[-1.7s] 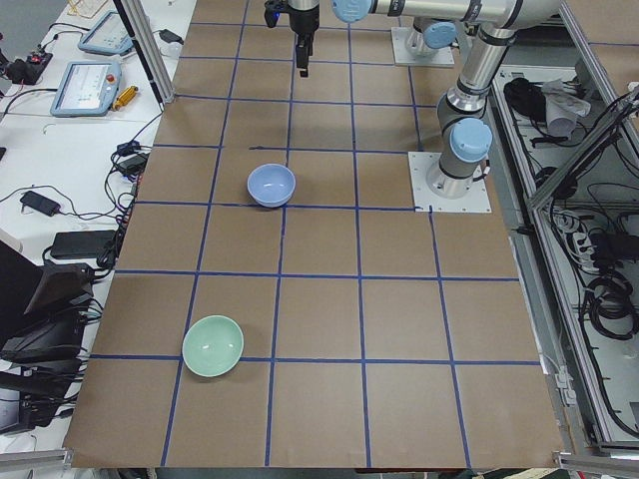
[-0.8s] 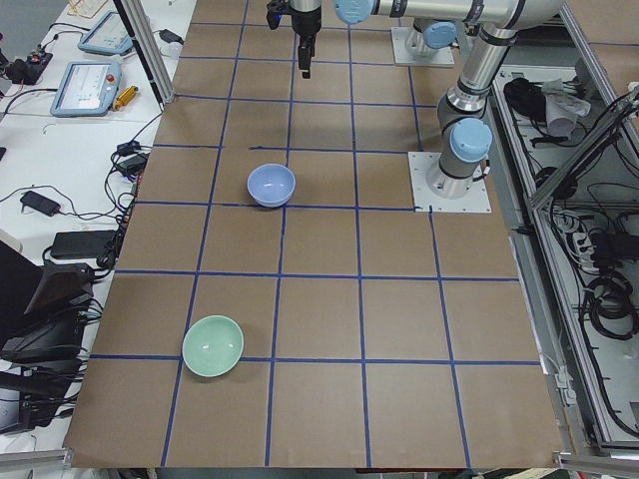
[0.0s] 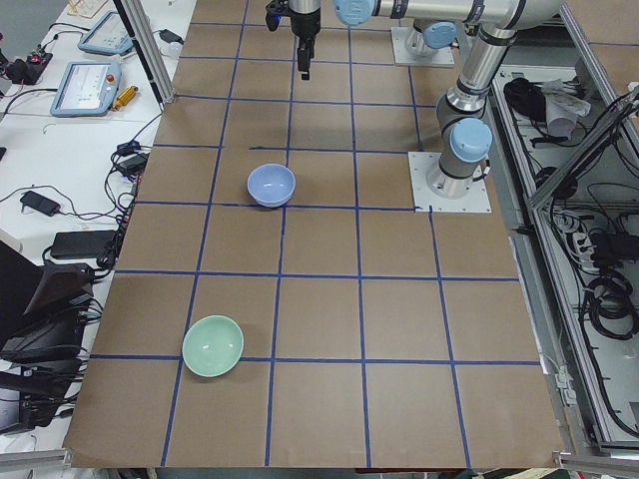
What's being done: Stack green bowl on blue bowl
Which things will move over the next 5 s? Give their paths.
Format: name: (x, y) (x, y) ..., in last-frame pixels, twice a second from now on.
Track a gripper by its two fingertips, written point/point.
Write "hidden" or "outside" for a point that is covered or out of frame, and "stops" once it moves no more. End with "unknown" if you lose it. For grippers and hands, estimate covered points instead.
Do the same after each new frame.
robot's left gripper: (306, 80)/(310, 60) (304, 83)/(309, 63) (294, 105)/(304, 83) (281, 146)/(299, 124) (265, 213)/(290, 191) (243, 263)/(274, 243) (231, 300)/(264, 284) (219, 321)/(254, 309) (216, 331)/(250, 323) (222, 339)/(256, 331) (227, 344)/(260, 336)

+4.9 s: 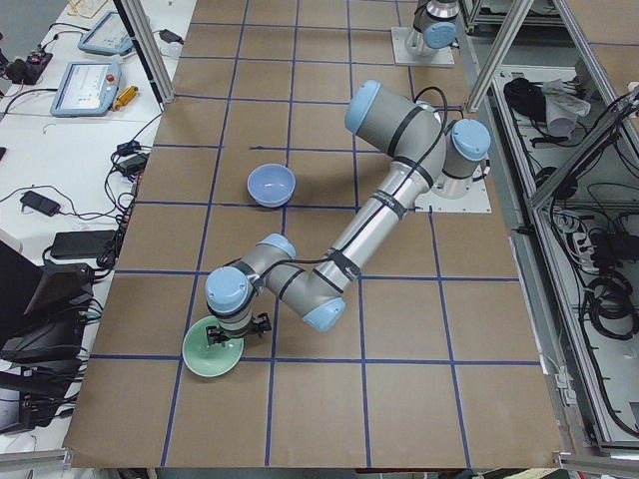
green bowl: (213, 346) (213, 346) (213, 346) (213, 348) (214, 352) (211, 325) (206, 289) (201, 253) (221, 198) (240, 181) (260, 171)
robot's left gripper: (226, 343)/(259, 334) (228, 348)/(261, 339) (228, 351)/(258, 343) (242, 351)/(248, 349) (243, 350)/(246, 349) (244, 349)/(246, 348) (237, 316)/(239, 316) (231, 250)/(233, 249) (247, 190)/(249, 189) (268, 155)/(270, 154) (281, 161)/(283, 160)

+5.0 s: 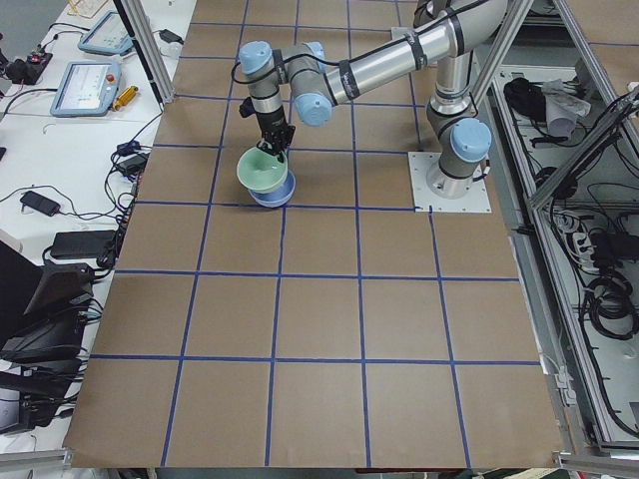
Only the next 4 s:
green bowl: (262, 170) (265, 174) (269, 179) stops
robot's left gripper: (282, 162)/(283, 161) (286, 163)/(287, 162) (285, 164)/(288, 162) (274, 159)/(292, 145) (277, 123)/(288, 105) (286, 91)/(292, 71) (300, 79)/(303, 59) stops

